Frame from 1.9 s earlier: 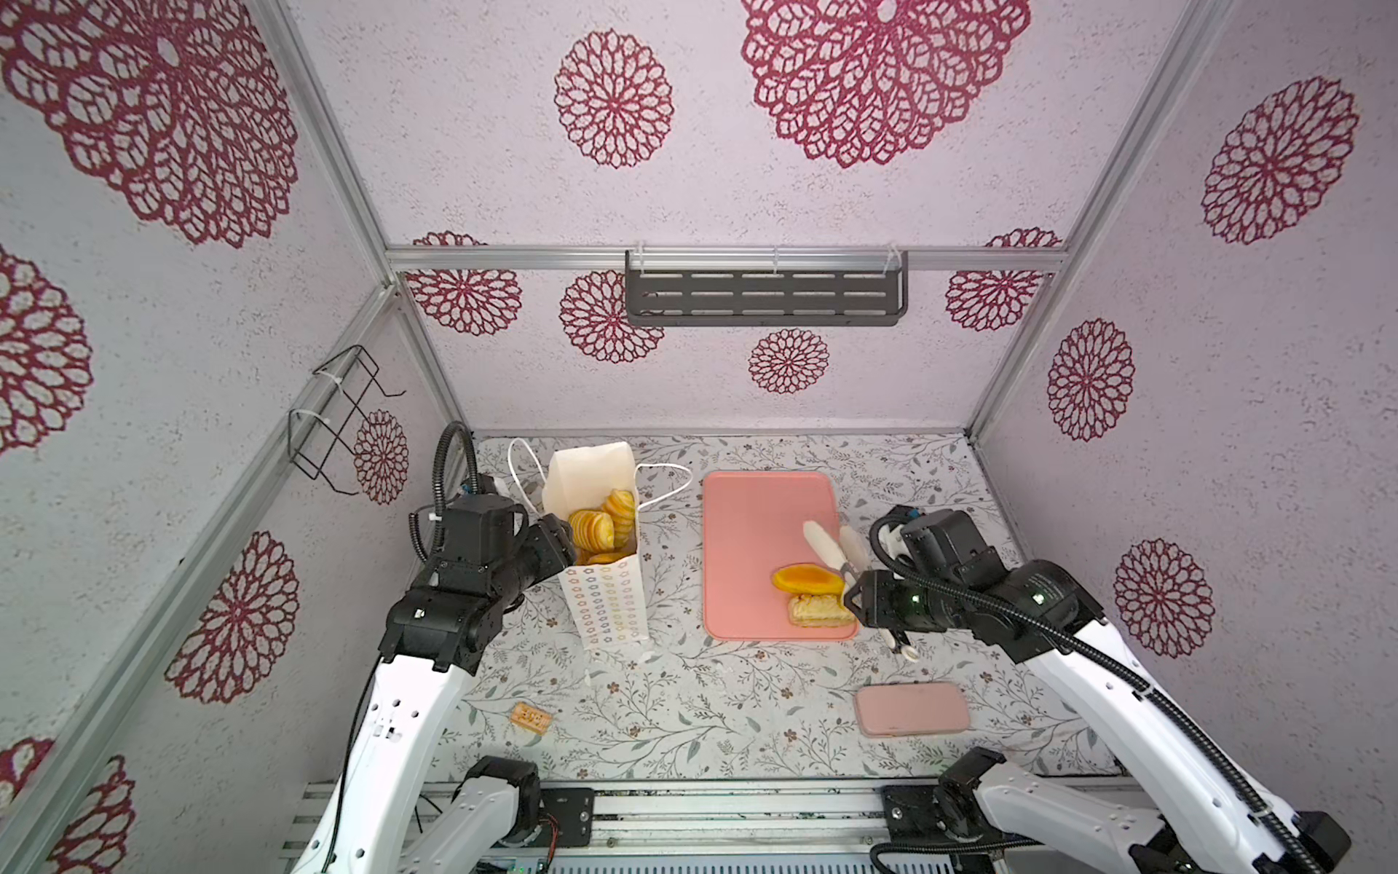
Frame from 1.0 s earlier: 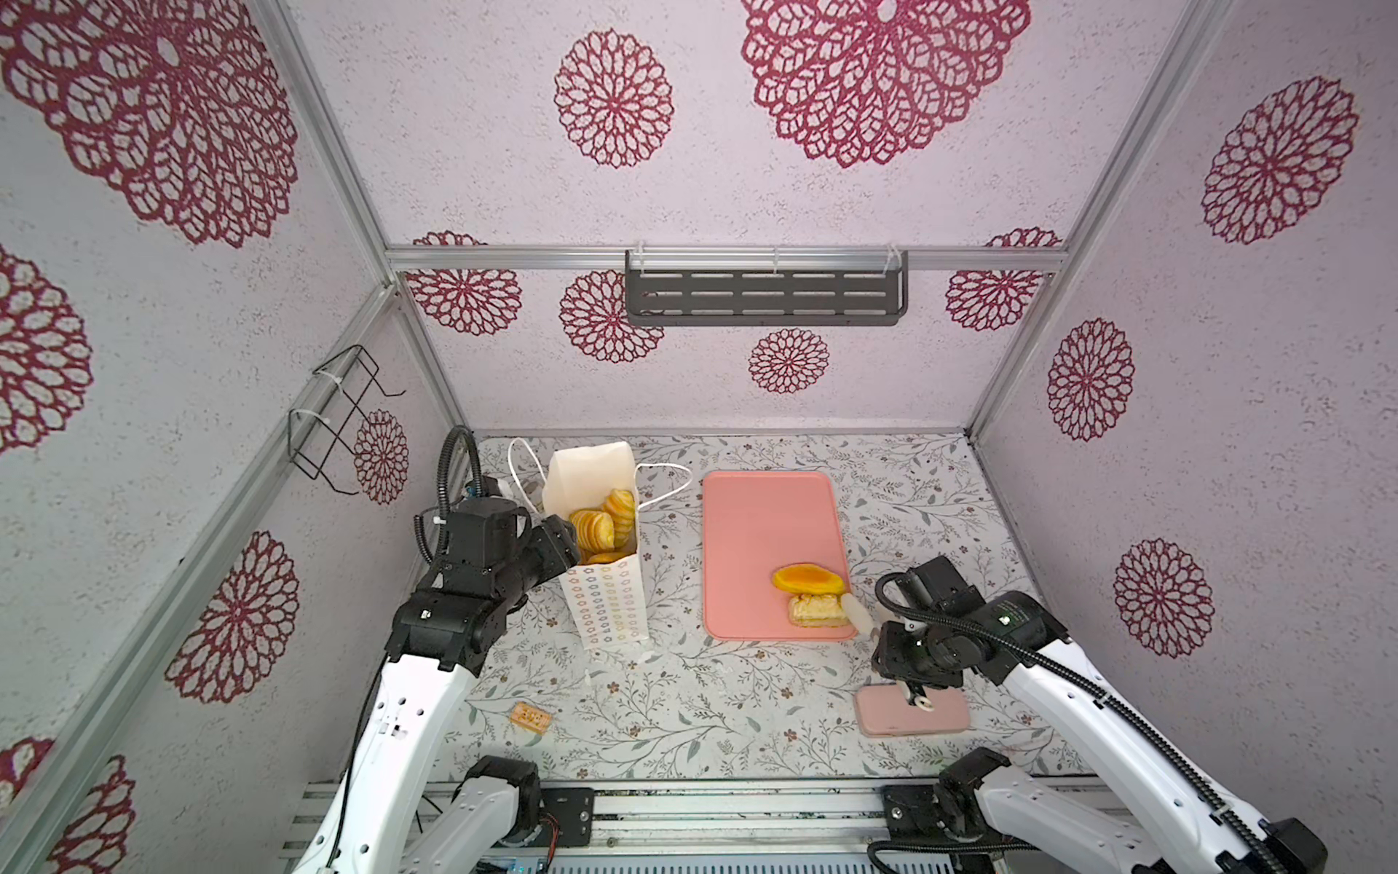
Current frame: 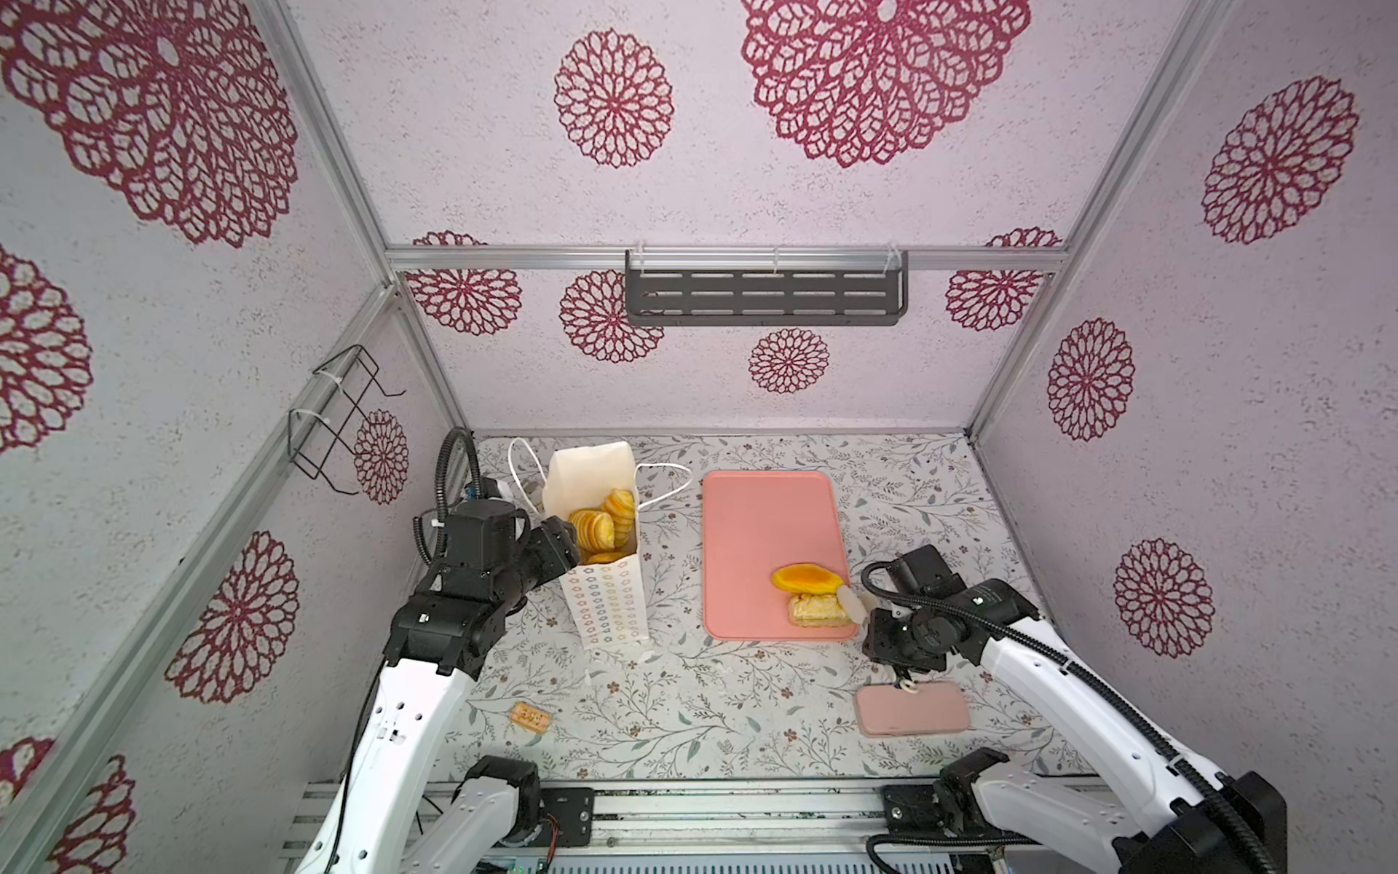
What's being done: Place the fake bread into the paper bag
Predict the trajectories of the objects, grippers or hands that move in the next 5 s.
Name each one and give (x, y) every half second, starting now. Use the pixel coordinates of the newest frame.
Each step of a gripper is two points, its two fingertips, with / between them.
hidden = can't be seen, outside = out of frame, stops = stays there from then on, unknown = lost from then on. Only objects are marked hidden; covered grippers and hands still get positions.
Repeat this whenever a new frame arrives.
pale ridged bread: (819, 610) (819, 610) (817, 610) (806, 581) (793, 516) (723, 406) (604, 433) (594, 468) (594, 478) (594, 488) (594, 494)
white-tipped tongs: (874, 636) (869, 634) (867, 629) (859, 603) (854, 551) (796, 455) (683, 463) (669, 485) (704, 477) (739, 470) (793, 508)
robot's right gripper: (865, 650)/(886, 655) (859, 649)/(880, 654) (859, 647)/(873, 650) (851, 621)/(864, 624) (842, 565)/(854, 568) (777, 467)/(788, 470) (671, 478)/(683, 476) (661, 500)/(674, 495) (657, 501)/(677, 493) (669, 490)/(687, 483) (820, 507)/(838, 508)

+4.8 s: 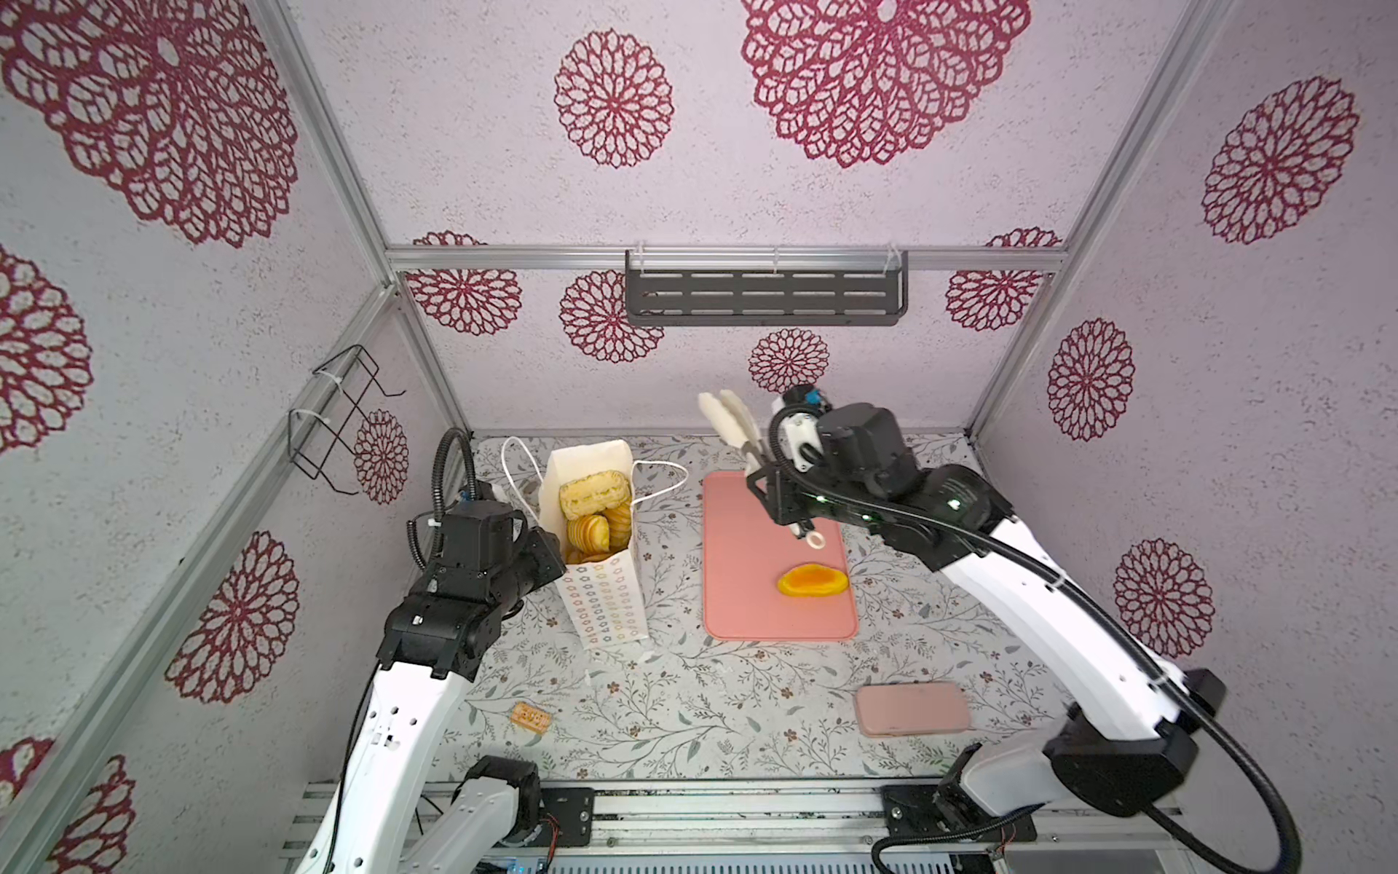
orange oval bread: (813, 579) (813, 579) (813, 579) (813, 579) (813, 576) (813, 572) (813, 564) (771, 439) (663, 477) (580, 511) (573, 524)
white-tipped tongs: (760, 465) (842, 571) (860, 611) (862, 623) (862, 618) (860, 609) (859, 597) (830, 492) (731, 514) (658, 527) (749, 491)
robot's left gripper: (540, 548)/(557, 539) (538, 548)/(560, 537) (537, 546)/(559, 534) (536, 546)/(558, 534) (536, 546)/(558, 535) (536, 546)/(558, 535) (535, 547)/(558, 535) (526, 538)/(559, 521) (458, 558)/(508, 523) (452, 575)/(498, 529) (458, 574)/(503, 529)
robot's right gripper: (749, 481)/(768, 477) (844, 588)/(859, 594) (846, 628)/(855, 641) (849, 630)/(857, 648) (846, 627)/(855, 645) (843, 618)/(850, 635) (845, 603)/(850, 614) (814, 504)/(823, 508) (686, 489)/(698, 485) (656, 546)/(677, 531) (683, 510)/(704, 497)

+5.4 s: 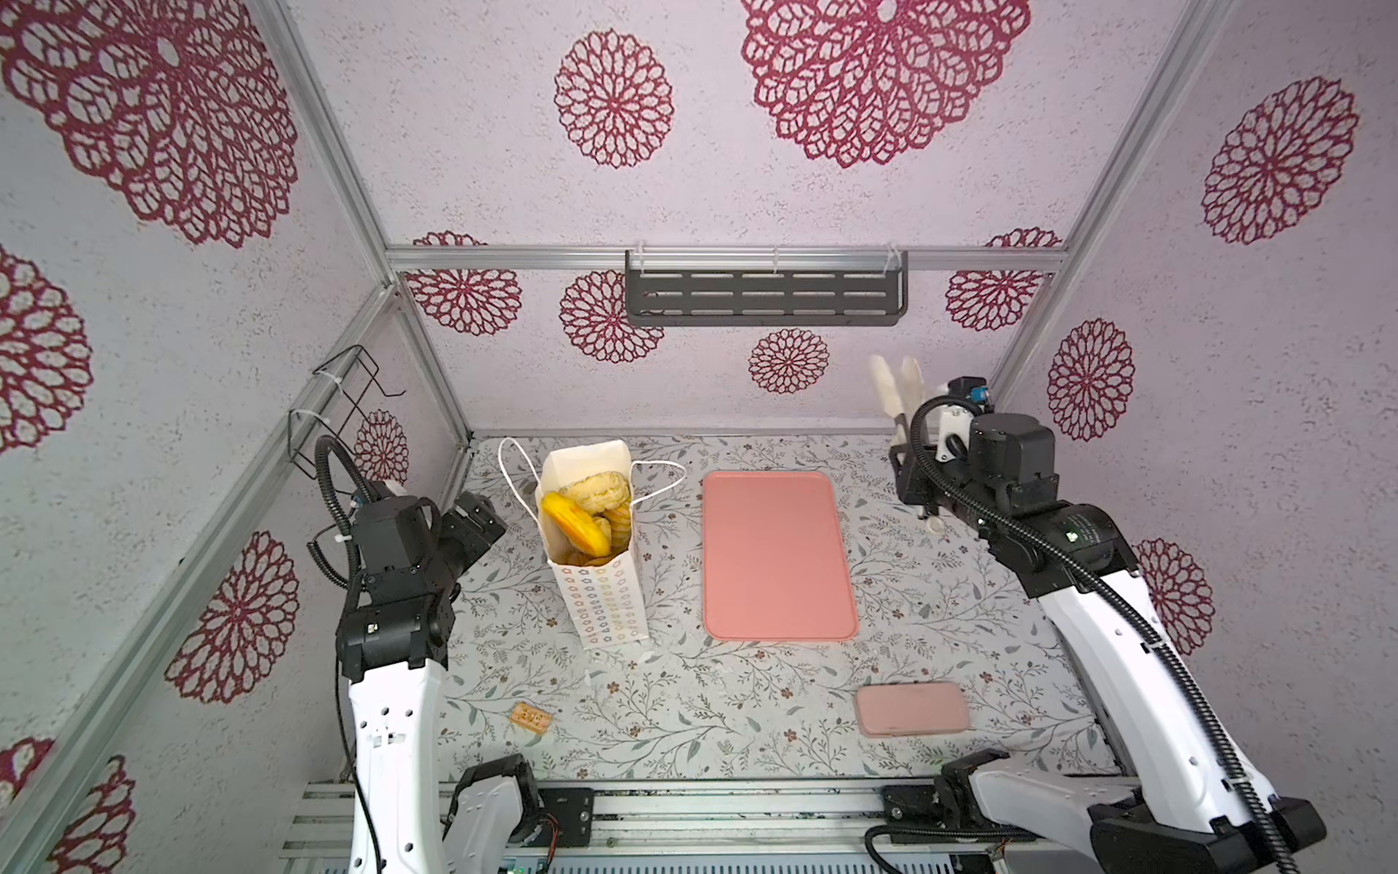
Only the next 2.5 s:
white-tipped tongs: (913, 441) (933, 542) (933, 553) stops
robot's left gripper: (439, 544)/(486, 501) (434, 543)/(481, 502) (434, 559)/(481, 519) (419, 561)/(471, 524) (430, 558)/(482, 526) (471, 565)/(525, 545)
robot's right gripper: (888, 452)/(913, 454) (915, 549)/(933, 555) (915, 567)/(951, 583) (929, 531)/(980, 556) (981, 551)/(1034, 587) (913, 561)/(971, 574)

